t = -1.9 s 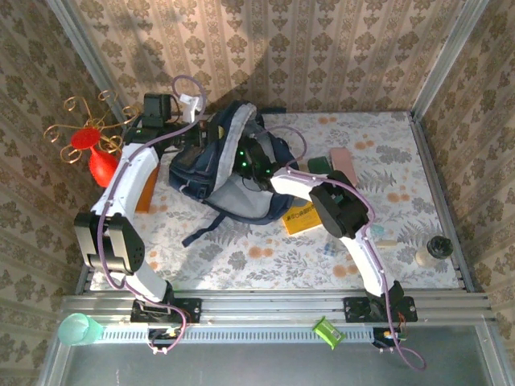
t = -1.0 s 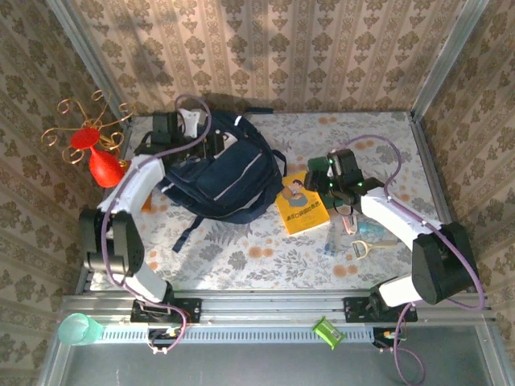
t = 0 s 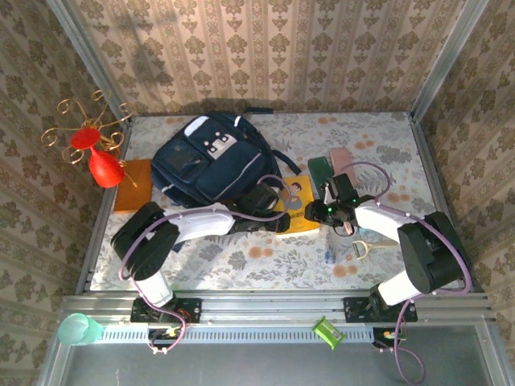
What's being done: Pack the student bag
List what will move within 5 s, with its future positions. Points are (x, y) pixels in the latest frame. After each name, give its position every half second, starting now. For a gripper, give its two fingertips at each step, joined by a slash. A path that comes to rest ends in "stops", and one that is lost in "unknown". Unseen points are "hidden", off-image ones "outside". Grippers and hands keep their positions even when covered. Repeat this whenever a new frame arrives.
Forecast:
yellow book: (295, 206) (294, 206) (294, 203) (298, 195) (290, 174) (286, 172) (282, 170) (280, 165) (297, 163) (310, 168) (314, 175)
robot's left gripper: (272, 219)/(288, 222) (275, 221)/(291, 223) (275, 221)/(291, 223) (271, 211)/(287, 210) (269, 192)/(281, 185) (267, 179)/(270, 176) (269, 178)/(270, 177) (271, 171)/(272, 170) (254, 174)/(264, 171) (237, 178)/(255, 185) (247, 176)/(248, 176)
robot's right gripper: (309, 207)/(321, 211) (307, 204)/(314, 207) (311, 202)/(313, 203) (319, 192)/(320, 193) (308, 170)/(309, 171) (302, 170)/(302, 171) (296, 160)/(308, 168) (285, 163)/(290, 169) (299, 162)/(301, 164) (319, 166)/(321, 168) (321, 174)/(323, 176)

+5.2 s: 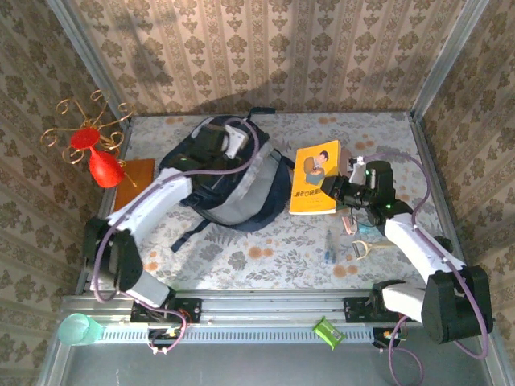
navy blue backpack: (226, 173) (231, 178) (236, 175) (237, 175) (235, 175) (234, 174) (234, 174) (234, 173) (239, 169) (247, 169) (248, 169)
yellow book: (315, 178) (273, 188) (241, 175) hidden (225, 159) hidden hidden hidden hidden hidden hidden
robot's left gripper: (242, 160)/(242, 160) (233, 152)/(234, 152) (235, 139)/(235, 139) (235, 139)/(235, 139) (228, 134)/(228, 134) (240, 149)/(244, 150) (186, 176)/(204, 171) (172, 206)/(185, 195) (197, 200)/(200, 197) (209, 204)/(210, 204) (210, 205)/(210, 205)
robot's right gripper: (322, 176)/(324, 178) (279, 183)/(281, 185) (246, 171)/(249, 173) (231, 151)/(233, 154) (240, 151)/(250, 157) (290, 173)/(303, 178) (265, 194)/(281, 196) (252, 201)/(266, 201) (277, 192)/(293, 192) (242, 212)/(260, 209) (213, 215)/(230, 219)

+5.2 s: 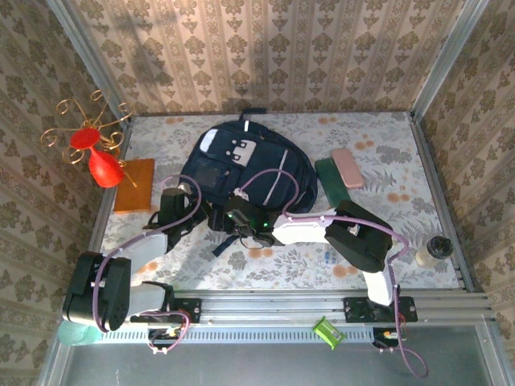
robot's left gripper: (211, 205)/(211, 205) (211, 206)/(211, 205) (211, 206)/(211, 205) (211, 205)/(212, 205) (211, 205)/(211, 205) (207, 208)/(207, 207) (204, 207)/(204, 207) (201, 202)/(214, 199) (240, 198)/(253, 211) (247, 207)/(255, 221) (253, 201)/(256, 207)
robot's right gripper: (212, 210)/(226, 215) (220, 212)/(231, 215) (223, 217)/(232, 217) (227, 217)/(238, 217) (230, 214)/(231, 214) (250, 218)/(250, 218) (266, 215)/(266, 215) (259, 217)/(259, 217) (257, 213)/(258, 213) (260, 210)/(261, 210) (260, 201)/(261, 201)

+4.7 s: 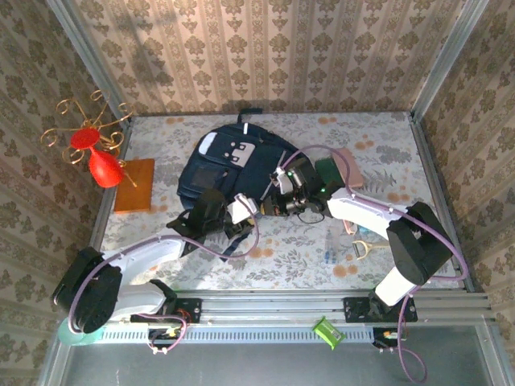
navy blue backpack: (245, 174) (244, 172) (242, 171) (240, 171) (237, 172) (235, 174) (231, 179) (230, 181) (227, 183) (226, 186) (224, 188)
robot's left gripper: (250, 207)/(256, 219) (256, 204)/(256, 204) (249, 203)/(250, 203) (260, 194)/(266, 211) (270, 204)/(270, 204) (255, 202)/(255, 202) (267, 202)/(269, 219) (271, 206)/(271, 206) (257, 206)/(257, 207) (267, 200)/(271, 216) (272, 207)/(272, 208)
robot's right gripper: (261, 203)/(262, 203) (263, 200)/(264, 200) (290, 190)/(291, 190) (279, 196)/(280, 196) (278, 196)/(279, 196) (295, 185)/(296, 185) (279, 196)/(280, 196) (277, 197)/(277, 197) (288, 193)/(288, 193) (279, 198)/(280, 198) (279, 199)/(280, 199)

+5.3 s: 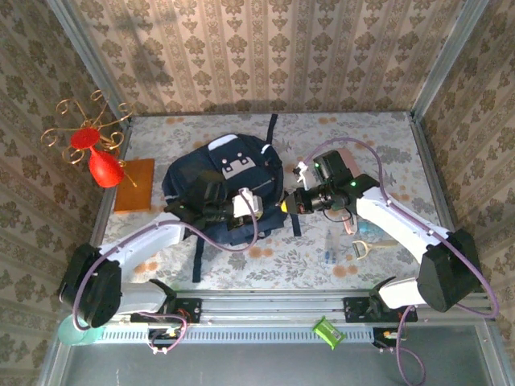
robot's left gripper: (262, 211)/(263, 212) (251, 215)/(251, 216) (252, 215)/(252, 216) (252, 215)/(252, 216) (252, 215)/(253, 216) (252, 215)/(252, 216) (252, 215)/(253, 216) (250, 209)/(251, 215) (261, 202)/(265, 219) (268, 207)/(269, 212) (259, 210)/(259, 210)
robot's right gripper: (285, 200)/(286, 200) (289, 200)/(291, 200) (270, 205)/(278, 201) (266, 207)/(274, 202) (264, 200)/(269, 196) (264, 199)/(265, 198) (279, 196)/(279, 196) (287, 192)/(288, 192) (277, 198)/(278, 198) (276, 200)/(277, 199) (281, 194)/(282, 194)

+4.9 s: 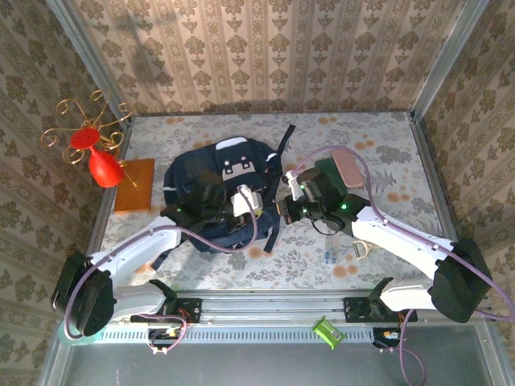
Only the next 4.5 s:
navy blue backpack: (223, 194) (227, 192) (238, 183) (242, 178) (243, 182) (245, 184) (244, 182) (240, 179) (229, 177) (223, 182)
robot's left gripper: (262, 210)/(263, 211) (253, 204)/(253, 205) (244, 187)/(244, 188) (241, 182)/(242, 183) (265, 199)/(268, 205) (211, 174)/(226, 177) (207, 195)/(220, 192) (202, 175)/(213, 170) (197, 159)/(209, 153) (202, 150)/(215, 145)
robot's right gripper: (281, 196)/(281, 196) (287, 184)/(288, 184) (304, 171)/(304, 171) (297, 169)/(297, 169) (302, 175)/(308, 175) (300, 165)/(315, 168) (296, 158)/(300, 159) (285, 163)/(285, 163) (264, 181)/(265, 181) (258, 205)/(267, 203)

